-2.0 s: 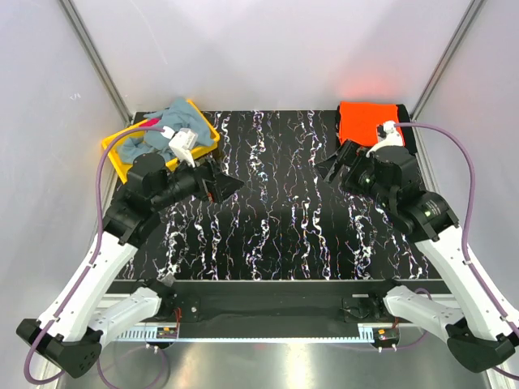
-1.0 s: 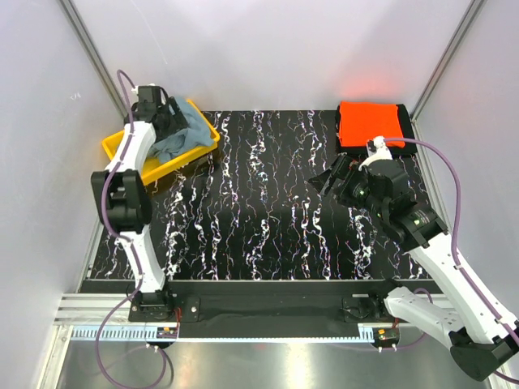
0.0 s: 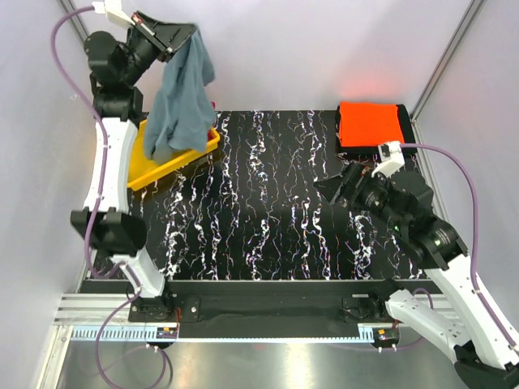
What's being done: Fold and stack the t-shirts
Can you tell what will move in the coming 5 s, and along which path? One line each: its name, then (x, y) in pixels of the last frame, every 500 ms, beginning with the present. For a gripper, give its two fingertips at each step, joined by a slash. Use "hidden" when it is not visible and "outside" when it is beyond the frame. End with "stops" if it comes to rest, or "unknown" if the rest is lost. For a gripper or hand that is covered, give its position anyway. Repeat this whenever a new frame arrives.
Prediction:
grey-blue t-shirt: (180, 101) (264, 178) (270, 200) (276, 223) (276, 233) (266, 224) (256, 215) (251, 211) (254, 211) (264, 185) (257, 203)
robot's left gripper: (194, 24)/(194, 24) (228, 81)/(228, 81) (249, 167)/(249, 167) (201, 188)/(217, 185) (273, 235)/(291, 245) (283, 236)/(283, 236) (231, 201)/(231, 201) (232, 204)/(233, 204) (233, 205)/(233, 205) (222, 150)/(222, 150) (232, 207)/(232, 207)
robot's right gripper: (315, 183)/(336, 187) (312, 189)/(332, 195) (308, 201)/(329, 211) (309, 225)/(327, 237) (332, 220)/(347, 237) (333, 221)/(346, 236) (311, 231)/(321, 242) (298, 217)/(307, 227) (292, 225)/(292, 225) (354, 164)/(354, 164) (350, 207)/(350, 207)

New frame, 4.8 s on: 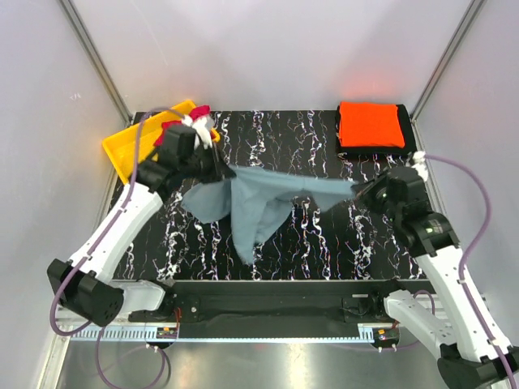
grey-blue t-shirt: (256, 201) (259, 208) (263, 211) (265, 210) (263, 210) (261, 210) (261, 210) (261, 210) (261, 210) (279, 201) (304, 188)
robot's left gripper: (235, 174)/(235, 174) (238, 188)/(240, 188) (250, 177)/(255, 177) (228, 262)/(241, 263) (237, 272)/(249, 272) (243, 272)/(243, 272) (235, 270)/(235, 270) (234, 268)/(234, 268) (234, 267)/(234, 267) (232, 257)/(232, 257) (175, 125)/(175, 125)
robot's right gripper: (355, 187)/(355, 187) (352, 198)/(352, 198) (357, 185)/(357, 185) (345, 187)/(345, 187) (333, 192)/(333, 192) (328, 183)/(334, 189) (340, 191)/(343, 196) (346, 190)/(348, 196) (347, 196)/(348, 202) (356, 197)/(356, 197) (447, 102)/(447, 102)

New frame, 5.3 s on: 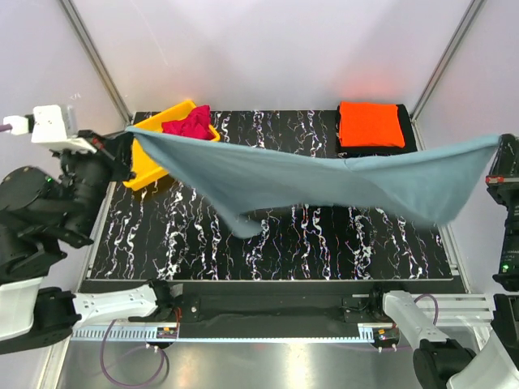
grey-blue t-shirt: (320, 180) (308, 195) (288, 144) (283, 146) (278, 211) (270, 214) (262, 217) (259, 222) (259, 231) (258, 231) (258, 210)
robot's left gripper: (133, 130)/(133, 130) (183, 117)/(183, 117) (153, 63)/(153, 63) (88, 110)/(88, 110) (60, 106)/(60, 106) (161, 107)/(161, 107) (171, 136)/(171, 136) (169, 133)/(169, 133) (171, 148)/(171, 148) (168, 162)/(168, 162) (159, 136)/(159, 136)
robot's right gripper: (508, 132)/(508, 132) (441, 95)/(441, 95) (442, 38)/(442, 38) (485, 105)/(485, 105) outside (377, 88)/(377, 88) (346, 123)/(346, 123) (349, 137)/(349, 137) (352, 175)/(352, 175) (336, 198)/(336, 198) (360, 155)/(360, 155)

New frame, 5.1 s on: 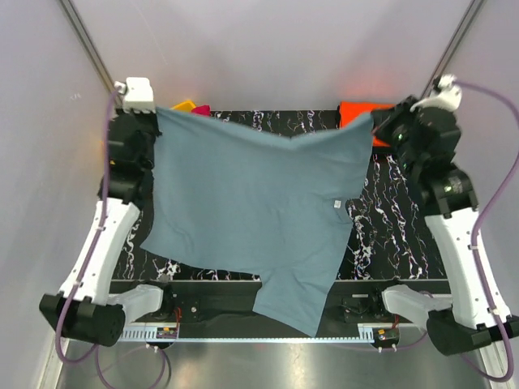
grey-blue t-shirt: (258, 204) (237, 193) (258, 219) (266, 230) (252, 218) (246, 213) (243, 219) (242, 225) stops
robot's left gripper: (143, 106)/(143, 106) (63, 112)/(63, 112) (32, 162)/(32, 162) (149, 115)/(149, 115) (164, 139)/(164, 139) (162, 131)/(162, 131) (164, 149)/(164, 149) (159, 148)/(159, 148) (158, 160)/(158, 160) (156, 165)/(156, 165) (145, 155)/(162, 157)
robot's right gripper: (375, 111)/(375, 111) (425, 114)/(425, 114) outside (357, 89)/(357, 89) (327, 121)/(327, 121) (325, 130)/(325, 130) (322, 171)/(322, 171) (321, 192)/(321, 192) (319, 205)/(319, 205) (322, 210)/(322, 210) (314, 221)/(325, 226)

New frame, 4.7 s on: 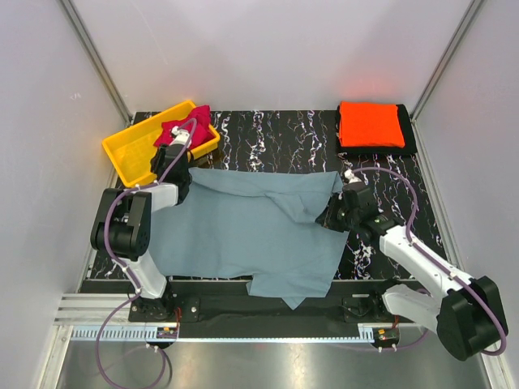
grey-blue t-shirt: (242, 229) (242, 229) (242, 229) (256, 227) (296, 229) stops
robot's left gripper: (152, 161)/(158, 162) (153, 145)/(179, 144) (176, 143)/(204, 142) (175, 147)/(202, 144) (177, 153)/(204, 149) (183, 179)/(197, 173) (193, 193)/(200, 179) (201, 190)/(204, 180) (200, 190)/(202, 183) (201, 174)/(201, 174) (209, 146)/(209, 146)
robot's right gripper: (317, 221)/(320, 222) (323, 227)/(333, 234) (340, 231)/(347, 237) (359, 228)/(359, 228) (399, 230)/(400, 231) (403, 199)/(407, 205) (378, 197)/(383, 202) (378, 192)/(384, 197) (373, 192)/(377, 196) (364, 206)/(367, 208) (364, 207)/(366, 210)

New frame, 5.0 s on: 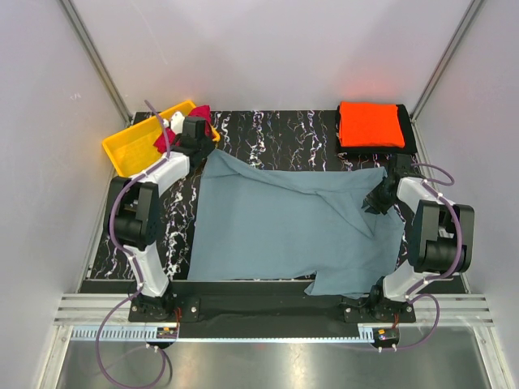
robot's left gripper: (210, 144)/(210, 144) (214, 136)/(214, 136) (206, 154)/(206, 154) (205, 184)/(205, 184) (200, 190)/(200, 190) (201, 186)/(201, 186) (198, 190)/(202, 188) (195, 178)/(206, 176) (203, 177)/(210, 177) (207, 166)/(207, 166) (201, 171)/(208, 171)
robot's right gripper: (364, 208)/(366, 210) (364, 208)/(366, 210) (366, 209)/(368, 211) (368, 210)/(371, 212) (370, 206)/(374, 211) (365, 216)/(371, 222) (372, 233)/(372, 233) (380, 232)/(380, 232) (379, 230)/(379, 230) (385, 236)/(385, 236) (386, 235)/(386, 235)

